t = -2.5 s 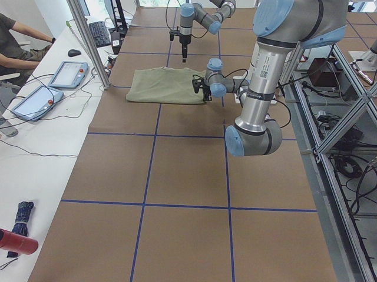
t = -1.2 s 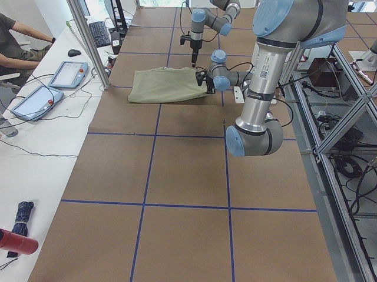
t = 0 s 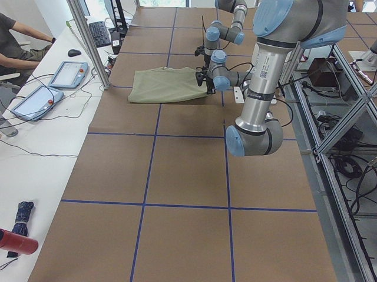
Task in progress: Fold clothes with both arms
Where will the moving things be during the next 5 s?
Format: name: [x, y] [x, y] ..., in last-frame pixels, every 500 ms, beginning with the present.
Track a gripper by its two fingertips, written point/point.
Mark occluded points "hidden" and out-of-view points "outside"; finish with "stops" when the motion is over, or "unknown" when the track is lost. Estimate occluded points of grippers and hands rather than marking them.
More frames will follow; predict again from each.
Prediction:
olive green shirt: [168, 85] [168, 85] [168, 85] [168, 85] [168, 85] [168, 85] [169, 85] [169, 85] [170, 85] [179, 85] [187, 86]
robot's left gripper: [208, 94]/[208, 94] [208, 94]/[208, 94] [208, 94]/[208, 94] [208, 94]/[208, 94] [208, 94]/[208, 94] [208, 95]/[208, 94] [208, 95]/[208, 94] [208, 95]/[208, 95] [208, 94]/[208, 93] [211, 87]/[211, 87] [226, 77]/[226, 77]
robot's right gripper: [205, 78]/[211, 71] [205, 79]/[210, 72] [204, 80]/[210, 73] [203, 81]/[208, 75] [202, 79]/[208, 73] [203, 80]/[209, 73] [204, 80]/[208, 75] [205, 78]/[205, 77] [204, 75]/[204, 75] [207, 72]/[207, 71] [221, 66]/[222, 66]

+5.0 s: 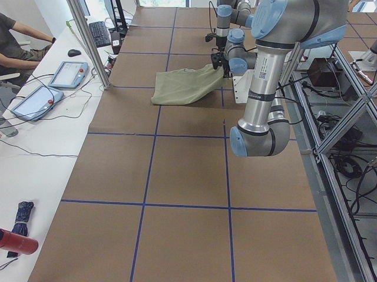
robot's left gripper: [225, 78]/[224, 77] [229, 77]/[229, 77] [207, 81]/[207, 81] [191, 82]/[191, 82] [184, 85]/[184, 84] [173, 87]/[173, 87] [158, 94]/[157, 87] [155, 98]/[153, 86] [149, 108]/[149, 95] [136, 130]/[141, 117] [132, 163]/[142, 148]
robot's right gripper: [220, 67]/[220, 67] [221, 66]/[222, 66] [204, 66]/[204, 66] [188, 70]/[188, 70] [181, 72]/[181, 72] [174, 73]/[174, 73] [161, 74]/[166, 73] [155, 71]/[163, 68] [153, 60]/[160, 56] [158, 35]/[161, 29] [169, 17]/[169, 11]

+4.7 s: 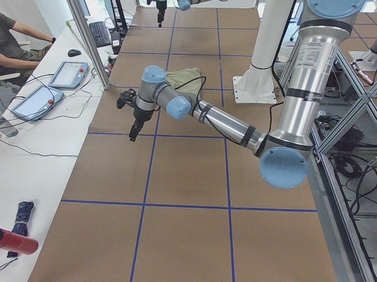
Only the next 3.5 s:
robot's left gripper: [132, 142]/[140, 129] [138, 174]/[149, 158] [149, 193]/[159, 174] [159, 207]/[166, 187] stops
robot's right gripper: [161, 27]/[163, 22] [173, 13]/[173, 8] [179, 10]/[179, 5] [183, 8]/[184, 4] [188, 7]/[189, 3] stops

